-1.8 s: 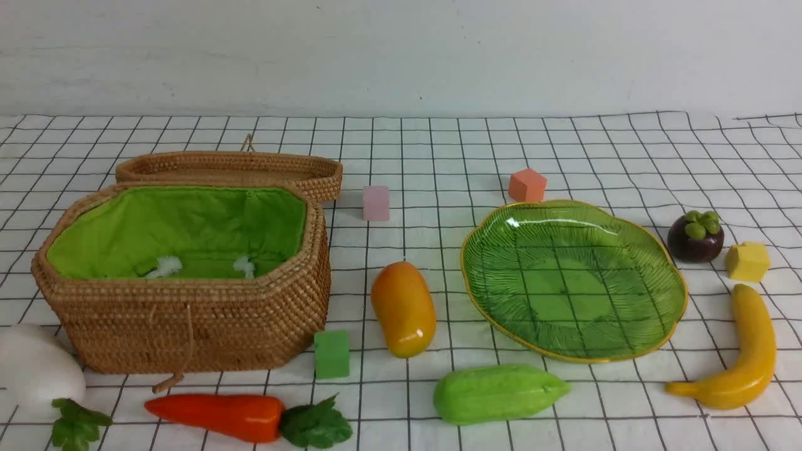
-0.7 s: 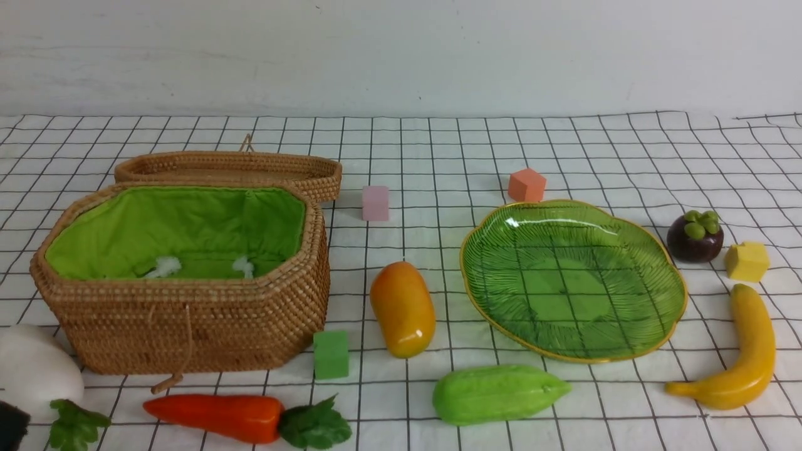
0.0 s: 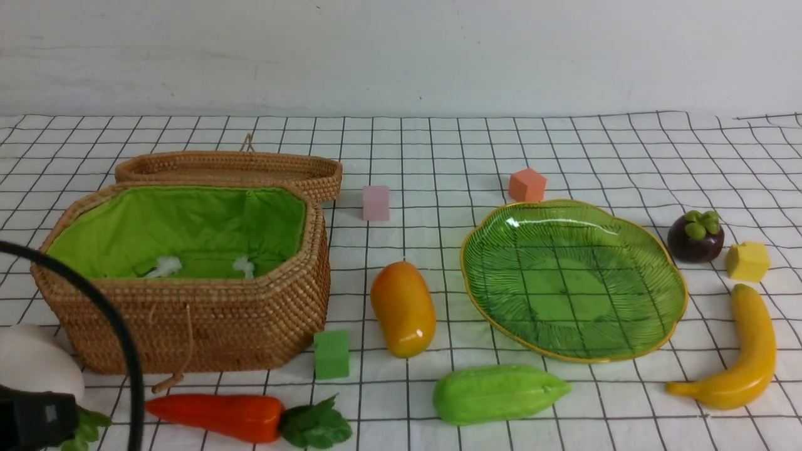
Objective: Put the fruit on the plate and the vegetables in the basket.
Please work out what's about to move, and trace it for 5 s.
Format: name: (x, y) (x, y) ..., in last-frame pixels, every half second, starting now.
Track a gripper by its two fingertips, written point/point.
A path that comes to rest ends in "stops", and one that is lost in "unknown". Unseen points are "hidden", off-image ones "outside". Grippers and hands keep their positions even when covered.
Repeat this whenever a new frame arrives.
white radish with green leaves: (40, 378) (40, 378) (40, 378) (40, 378) (40, 378) (43, 379) (43, 380) (29, 380) (10, 388) (33, 283) (115, 192)
robot's left gripper: (66, 420)/(66, 420) (76, 423)/(76, 423) (53, 443)/(53, 443) outside outside outside/(49, 362) outside/(53, 365) outside/(53, 359) outside/(41, 388) outside (133, 194)/(172, 232)

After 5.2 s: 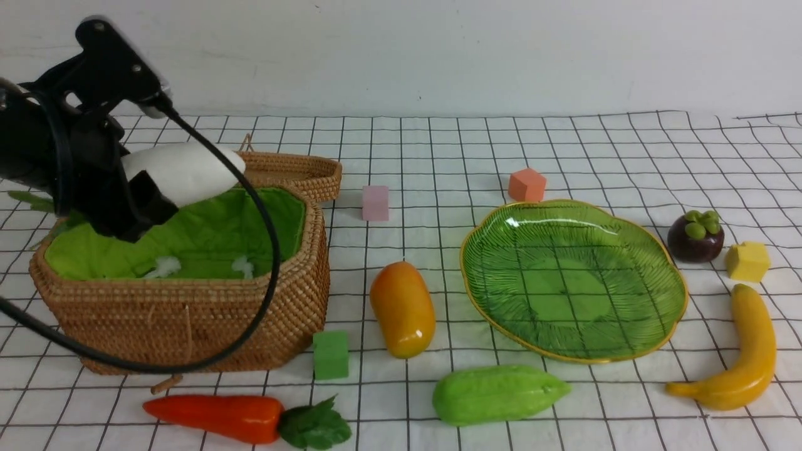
white radish with green leaves: (155, 180) (171, 216) (186, 252) (195, 273) (195, 273) (195, 273) (195, 273) (195, 273) (195, 273) (195, 273) hidden
orange carrot with green leaves: (248, 418) (248, 418) (248, 418) (245, 420) (237, 423) (218, 431) (215, 198) (178, 231) hidden hidden hidden
robot's left gripper: (137, 177)/(169, 218) (128, 177)/(165, 228) (252, 306)/(252, 306) (265, 411)/outside (261, 412)/outside (251, 418)/outside (217, 164)/(233, 211) (187, 173)/(213, 232) (312, 249)/(326, 258) (406, 310)/(451, 331) (381, 296)/(436, 314)

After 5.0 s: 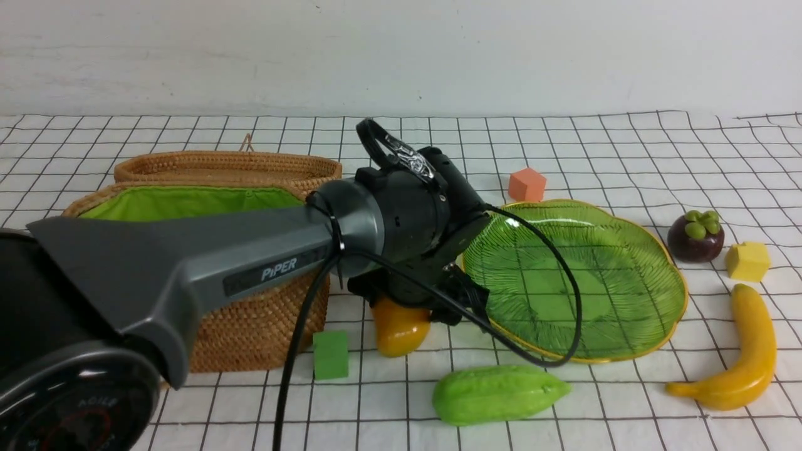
orange mango: (402, 308) (401, 306) (419, 288) (571, 252) (610, 284) (611, 296) stops
green gourd: (499, 393) (499, 393) (499, 393) (499, 393) (499, 393) (499, 393) (500, 390) (470, 325) (296, 184) (268, 219) (239, 254)
robot's left gripper: (381, 296)/(436, 314) (377, 301)/(427, 316) (393, 279)/(445, 294) (556, 235)/(604, 267) (536, 220)/(593, 261) (465, 368)/(469, 378) (473, 375)/(492, 434) (431, 389)/(443, 432) (242, 190)/(261, 233) (149, 197)/(168, 236) (221, 180)/(241, 191)

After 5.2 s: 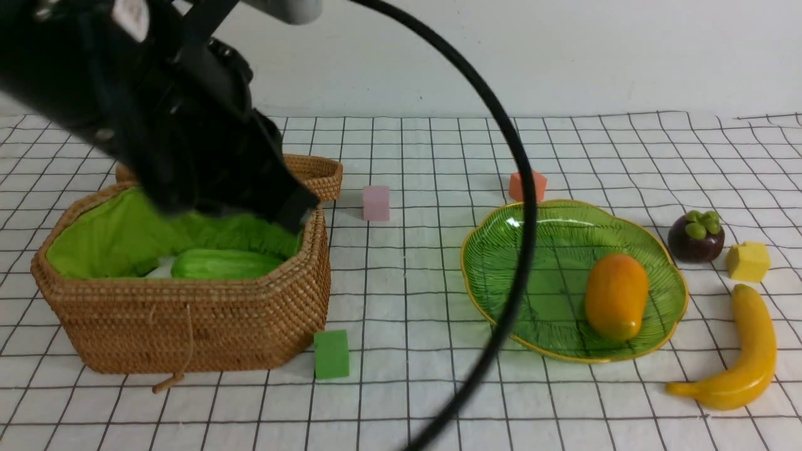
orange mango: (617, 297) (617, 297) (617, 297) (617, 297) (617, 297) (622, 298) (629, 300) (636, 303) stops
yellow banana: (742, 358) (742, 358) (742, 358) (753, 341) (643, 268) (564, 246) (565, 278) (565, 296) stops
purple mangosteen: (695, 237) (695, 237) (695, 237) (695, 237) (695, 237) (696, 237) (696, 238) (696, 237) (650, 196) (559, 222) (509, 271)
robot's left gripper: (277, 205)/(277, 205) (213, 390)/(213, 390) (150, 435)/(150, 435) (149, 435)/(149, 435) (155, 410)/(155, 410) (157, 414)/(157, 414) (162, 384)/(162, 384) (162, 388)/(162, 388) (144, 362)/(145, 363) (92, 301)/(93, 302) (25, 317)/(26, 318)
robot's right gripper: outside outside (736, 335)/(788, 360) (737, 375)/(772, 389) (588, 219)/(617, 227) (549, 210)/(606, 219) (695, 201)/(746, 209) (668, 239)/(721, 247) (652, 204)/(702, 212) (500, 242)/(546, 240) (636, 177)/(677, 170)

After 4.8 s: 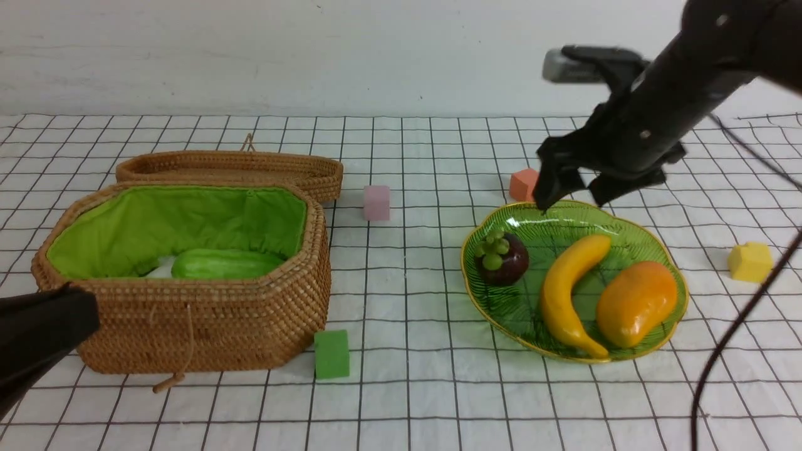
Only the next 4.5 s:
purple mangosteen: (501, 258) (517, 286) (517, 295) stops
robot's left gripper: (86, 305)/(87, 306) outside (57, 448)/(57, 448) (58, 449)/(58, 449) (58, 449)/(58, 449) (58, 449)/(58, 449) outside outside outside outside
robot's right gripper: (536, 203)/(587, 198) (794, 298)/outside outside outside outside stops

